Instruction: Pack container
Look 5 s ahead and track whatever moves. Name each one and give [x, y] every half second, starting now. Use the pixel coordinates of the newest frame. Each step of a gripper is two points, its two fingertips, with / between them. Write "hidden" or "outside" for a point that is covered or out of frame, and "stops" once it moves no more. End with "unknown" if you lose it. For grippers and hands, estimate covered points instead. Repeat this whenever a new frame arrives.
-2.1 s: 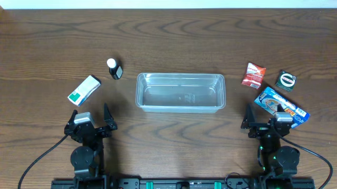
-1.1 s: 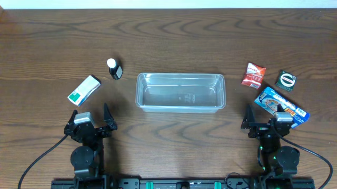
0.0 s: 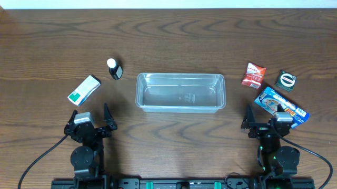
blue KoolFever box: [282, 108] [282, 108] [282, 108] [282, 108] [282, 108] [282, 108] [281, 108] [279, 108] [283, 81] [226, 51] [194, 77]
robot's right gripper: [250, 105]/[278, 106] [252, 103]/[280, 104] [264, 85]/[292, 93] [251, 72]/[276, 80] [278, 87]/[287, 114] [286, 86]/[287, 113] [284, 93]/[286, 116] [284, 105]/[284, 105] [288, 77]/[288, 77] [210, 63]/[210, 63] [192, 78]/[192, 78]

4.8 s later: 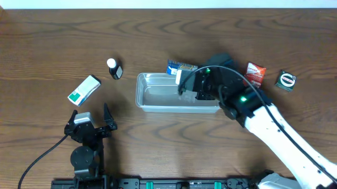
blue KoolFever box: [195, 71] [191, 86] [193, 91] [195, 92] [197, 92] [198, 93] [197, 95] stops
robot's right gripper: [193, 74]/[193, 74] [189, 87]/[189, 87] [189, 93]/[189, 93] [198, 91]/[198, 91] [199, 95]/[200, 84] [199, 98]/[200, 80] [200, 86]/[203, 63] [202, 71]/[216, 43] [246, 43]/[275, 38] [244, 56]/[269, 61] [248, 68]/[268, 78]

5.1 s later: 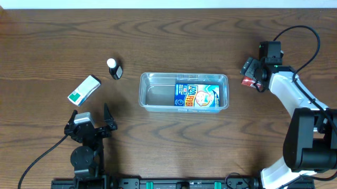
red medicine packet: [254, 76] [254, 76] [253, 76] [254, 73] [233, 66] [193, 75] [157, 91] [157, 91] [155, 91] [154, 93] [156, 95]
robot's right gripper: [249, 68]/[268, 78] [248, 71]/[266, 80] [248, 73]/[263, 80] [250, 75]/[262, 80] [235, 55]/[248, 59] [170, 80]/[182, 77] [151, 93]/[165, 90] [150, 88]/[165, 87] [149, 89]/[164, 89] [146, 89]/[162, 89] [149, 93]/[164, 91]

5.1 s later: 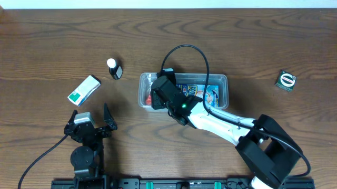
robot's right gripper: [152, 93]/[164, 92] [163, 94]/[163, 94] [166, 93]/[166, 93] [169, 93]/[169, 93] [175, 80]/[176, 80] [171, 92]/[171, 92] [167, 102]/[167, 102] [165, 102]/[169, 101] [163, 101]/[171, 99] [161, 90]/[175, 88] [230, 52]/[251, 56]

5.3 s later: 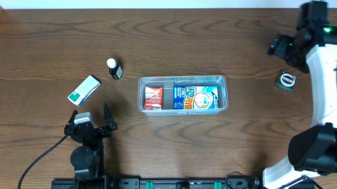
small dark green box: [286, 81] [286, 81] [286, 81] [286, 81] [286, 80] [280, 76] [268, 65] [255, 53] [211, 58] [162, 83] [153, 93]
robot's right gripper: [272, 52]/[296, 64] [284, 70]/[304, 84] [280, 74]/[298, 86] [277, 78]/[294, 86] [278, 78]/[295, 85] [279, 78]/[295, 84] [278, 81]/[292, 87] [280, 62]/[293, 69] [201, 59]/[212, 59] [153, 89]/[167, 83] [149, 100]/[163, 95]

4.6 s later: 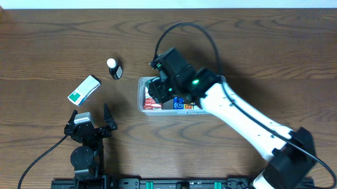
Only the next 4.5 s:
small dark green box: [155, 88] [153, 94] stops
robot's right gripper: [151, 92]/[165, 86] [149, 99]/[163, 95] [148, 94]/[162, 92] [147, 92]/[161, 90] [144, 95]/[159, 93] [143, 95]/[160, 93] [143, 95]/[160, 93] [146, 87]/[168, 85] [231, 44]/[258, 56] [301, 48]/[322, 71]

